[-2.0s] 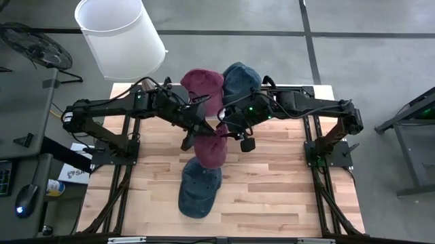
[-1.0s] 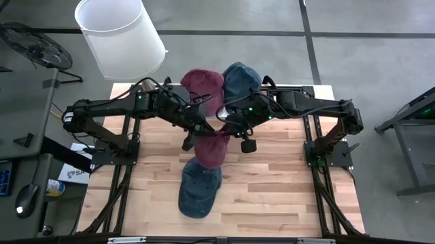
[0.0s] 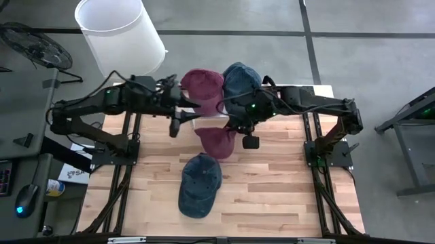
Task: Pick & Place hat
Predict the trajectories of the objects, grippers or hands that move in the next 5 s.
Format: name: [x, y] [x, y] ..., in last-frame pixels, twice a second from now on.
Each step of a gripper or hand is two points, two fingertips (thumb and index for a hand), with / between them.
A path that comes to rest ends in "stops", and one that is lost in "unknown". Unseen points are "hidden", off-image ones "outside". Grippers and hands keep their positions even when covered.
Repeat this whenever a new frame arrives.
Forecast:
maroon baseball cap: [217, 142] [215, 123] [210, 126] [205, 130] [202, 134] [201, 132] [201, 129] [202, 125] [202, 121] [203, 114] [206, 106]
robot's left gripper: [201, 107]/[202, 115] [184, 100]/[185, 109] [179, 103]/[181, 112] [178, 104]/[180, 112] [178, 106]/[180, 115] [178, 108]/[179, 117] [178, 109]/[179, 117] [178, 109]/[179, 117] [178, 109]/[179, 117] [181, 110]/[183, 118] [183, 108]/[185, 116]
robot's right gripper: [226, 131]/[225, 129] [226, 109]/[225, 107] [215, 109]/[215, 107] [213, 120]/[213, 118] [210, 123]/[211, 121] [209, 122]/[209, 120] [209, 118]/[209, 117] [209, 119]/[209, 117] [209, 114]/[210, 112] [209, 104]/[209, 102] [212, 90]/[212, 88]

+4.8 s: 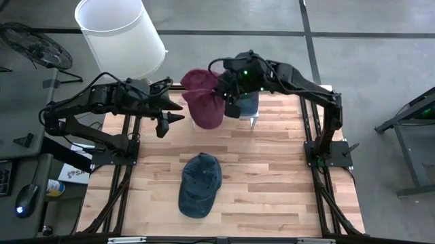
maroon baseball cap: [205, 108] [207, 103] [204, 98] [203, 95] stops
robot's right gripper: [211, 94]/[211, 92] [212, 86]/[212, 84] [210, 84]/[210, 82] [210, 80]/[210, 78] [211, 76]/[211, 75] [208, 78]/[208, 76] [204, 73]/[204, 71] [204, 73]/[204, 68] [206, 64]/[207, 58] [217, 60]/[218, 53] [230, 76]/[231, 69]

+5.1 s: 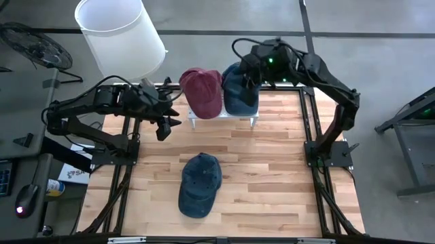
robot's left gripper: [179, 115]/[181, 122] [174, 126]/[175, 134] [172, 131]/[173, 140] [173, 142]/[174, 151] [179, 160]/[180, 169] [171, 155]/[170, 161] [168, 154]/[167, 161] stops
robot's right gripper: [231, 80]/[232, 74] [226, 116]/[227, 110] [214, 155]/[214, 149] [212, 170]/[213, 164] [212, 173]/[213, 166] [204, 167]/[207, 158] [200, 175]/[202, 165] [200, 177]/[202, 167] [203, 177]/[204, 167] [204, 176]/[205, 166] [206, 178]/[207, 168]

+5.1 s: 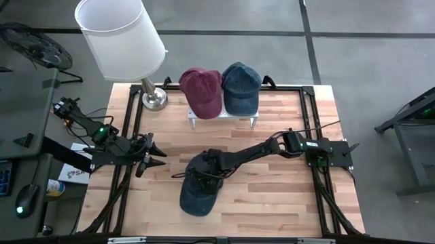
blue baseball cap: [201, 184] [203, 185] [203, 185] [202, 189] [204, 189] [216, 174] [228, 159] [239, 143] [244, 138] [250, 127] [253, 111]
robot's left gripper: [167, 157]/[166, 164] [167, 157]/[166, 164] [167, 157]/[166, 164] [167, 157]/[165, 164] [166, 156]/[166, 163] [169, 154]/[168, 161] [172, 139]/[171, 146] [173, 129]/[173, 135] [170, 130]/[170, 136] [172, 134]/[173, 138] [172, 136]/[173, 137]
robot's right gripper: [206, 178]/[208, 168] [209, 177]/[211, 171] [209, 177]/[210, 175] [205, 180]/[206, 177] [205, 178]/[206, 176] [216, 165]/[216, 162] [227, 157]/[227, 155] [236, 143]/[236, 140] [246, 131]/[246, 128] [252, 117]/[251, 114] [256, 99]/[256, 97]

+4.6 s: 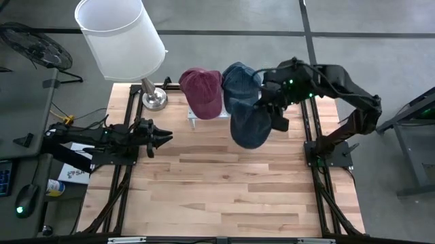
blue baseball cap: [251, 125] [254, 108] [250, 92] [245, 88] [244, 89] [245, 91] [246, 92] [247, 89] stops
human hand: outside outside outside outside outside outside outside [364, 243]/[364, 240] [350, 243]/[349, 230] [355, 241]/[348, 227] [347, 228]/[341, 217]
robot's left gripper: [172, 134]/[173, 137] [173, 136]/[173, 137] [173, 138]/[173, 138] [173, 141]/[173, 141] stops
robot's right gripper: [253, 112]/[253, 110] [257, 96]/[256, 93] [255, 77]/[255, 74] [247, 73]/[247, 70] [246, 75]/[246, 73] [249, 80]/[248, 78] [251, 76]/[251, 73] [254, 70]/[253, 68] [248, 67]/[248, 65] stops

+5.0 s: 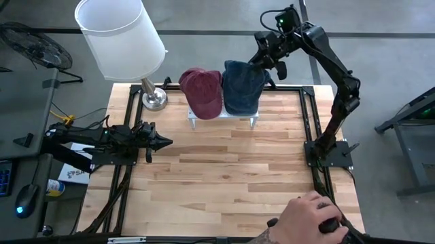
human hand: [347, 228]/[341, 217] [340, 219]/[335, 209] [330, 212]/[327, 205] [328, 213]/[324, 205] [318, 209]/[315, 202] [316, 211]/[313, 203] [317, 212]/[314, 204] [317, 213]/[314, 205] [317, 215]/[315, 205] [327, 221]/[322, 210] [334, 236]/[331, 230]
robot's right gripper: [248, 67]/[247, 65] [249, 67]/[248, 65] [247, 68]/[246, 67] [247, 70]/[246, 69] [246, 72]/[245, 71] [244, 73]/[243, 71] [243, 69]/[243, 67] [241, 65]/[240, 63] [240, 67]/[240, 64] [240, 66]/[240, 59] [246, 66]/[247, 61]

